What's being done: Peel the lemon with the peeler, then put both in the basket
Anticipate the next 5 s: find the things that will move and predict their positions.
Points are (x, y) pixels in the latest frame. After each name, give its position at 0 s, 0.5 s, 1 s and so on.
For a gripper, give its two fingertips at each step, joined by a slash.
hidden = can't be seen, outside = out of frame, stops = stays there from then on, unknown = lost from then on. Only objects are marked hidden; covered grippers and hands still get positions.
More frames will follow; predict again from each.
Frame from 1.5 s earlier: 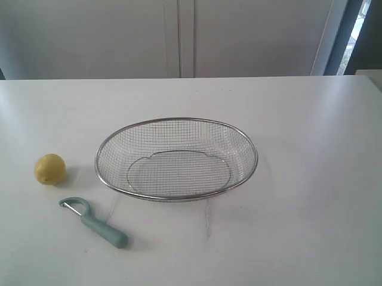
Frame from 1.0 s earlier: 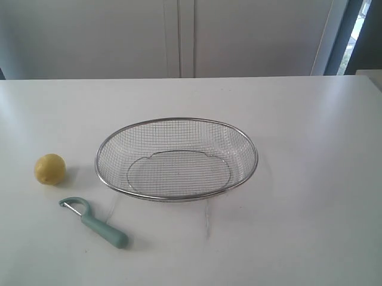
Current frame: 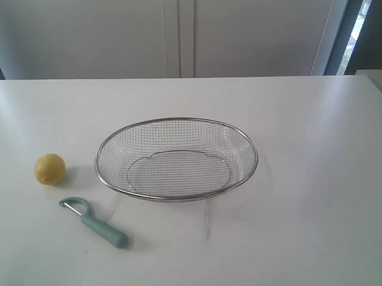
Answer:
robot's right gripper: outside outside outside outside (337, 145)/(337, 145) (247, 134)/(247, 134) (101, 173)/(101, 173) (97, 203)/(97, 203) (77, 222)/(85, 212) (68, 231)/(91, 202) (78, 239)/(98, 210)

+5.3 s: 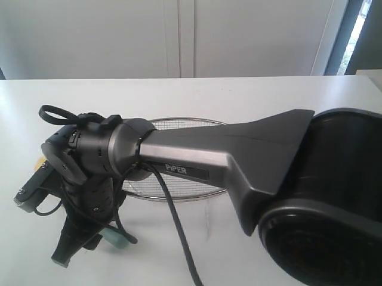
teal peeler: (95, 223) (95, 223) (95, 223) (93, 225) (88, 225) (87, 220) (89, 213) (138, 134) (254, 122) (290, 155) (289, 159)
robot's right gripper: (90, 244)/(108, 214) (94, 245)/(111, 216) (94, 244)/(111, 215) (97, 243)/(111, 219) (106, 241)/(115, 226) (79, 230)/(91, 214) (95, 234)/(107, 218) (144, 147)/(155, 134) (261, 127)/(274, 118) (296, 179)/(310, 170) (290, 173)/(304, 164)

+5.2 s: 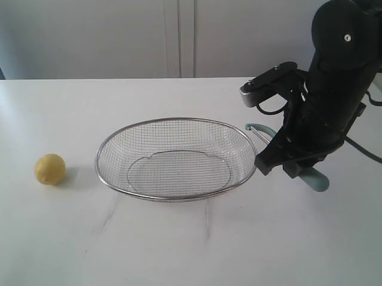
teal peeler: (288, 157) (288, 157) (288, 157) (286, 155) (281, 149) (277, 145) stops
robot's left gripper: outside outside outside outside outside outside (20, 158)/(22, 157) (23, 170)/(57, 149) (20, 156)/(54, 133) (40, 162)/(75, 148) (38, 165)/(74, 154)
robot's right gripper: (289, 173)/(304, 164) (289, 173)/(304, 164) (289, 173)/(304, 164) (289, 173)/(304, 164) (284, 167)/(298, 159) (278, 159)/(291, 151) stops

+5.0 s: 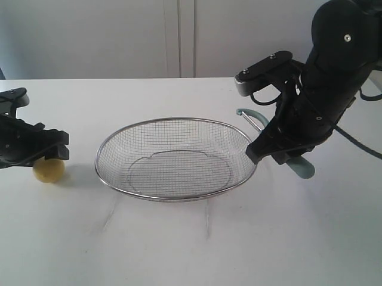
yellow lemon: (49, 168) (51, 169) (52, 161) (48, 141) (78, 100) (118, 88) (118, 87) (123, 97) (125, 101) (124, 101) (127, 109)
teal peeler: (276, 144) (276, 144) (276, 144) (276, 144) (276, 144) (275, 142) (272, 137) (252, 126) (193, 176) (165, 179) (163, 174)
robot's left gripper: (38, 165)/(74, 154) (40, 173)/(76, 162) (42, 180)/(77, 169) (42, 163)/(74, 156) (82, 96)/(104, 94) (125, 93)/(138, 113) (123, 91)/(137, 110) (125, 100)/(140, 118) (127, 103)/(141, 121) (127, 102)/(140, 122) (130, 111)/(143, 130)
robot's right gripper: (278, 159)/(291, 151) (278, 159)/(291, 151) (278, 159)/(291, 151) (278, 159)/(291, 151) (278, 159)/(291, 151) (278, 159)/(291, 151) (277, 158)/(290, 150) (243, 132)/(258, 127) (191, 190)/(204, 187) (159, 193)/(173, 195) (156, 188)/(170, 190)

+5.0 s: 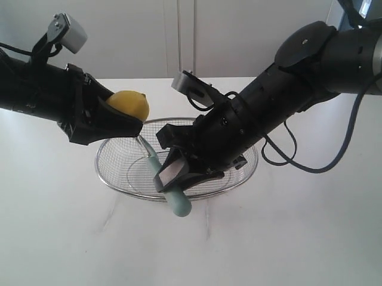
yellow lemon: (127, 109) (129, 112) (130, 119) stops
teal peeler: (163, 174) (163, 166) (166, 162) (181, 153) (195, 145) (194, 146) (169, 161) (160, 162) (182, 130) (210, 95) (201, 129)
robot's left gripper: (130, 111)/(143, 130) (130, 114)/(144, 131) (131, 121)/(145, 137) stops
robot's right gripper: (156, 188)/(170, 190) (157, 178)/(170, 180) (158, 176)/(171, 178) (181, 137)/(194, 140) (202, 112)/(215, 116) (180, 166)/(193, 170) (146, 183)/(160, 189) (149, 171)/(162, 176) (167, 136)/(180, 142) (205, 108)/(218, 112) (195, 144)/(208, 148)

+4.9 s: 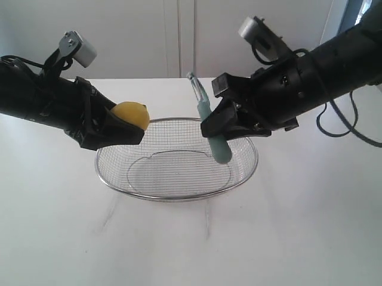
teal peeler: (209, 119) (167, 173) (158, 169) (157, 158) (168, 130) (202, 84) (232, 76) (231, 113) (226, 136) (198, 157) (168, 165)
robot's right gripper: (202, 133)/(214, 137) (158, 184)/(171, 188) (141, 178)/(154, 184) (146, 170)/(159, 175) (157, 149)/(169, 154) (200, 90)/(213, 95) (224, 93)/(238, 95) (223, 129)/(236, 130) (219, 149)/(231, 151) (190, 170)/(202, 173) (156, 181)/(169, 184)

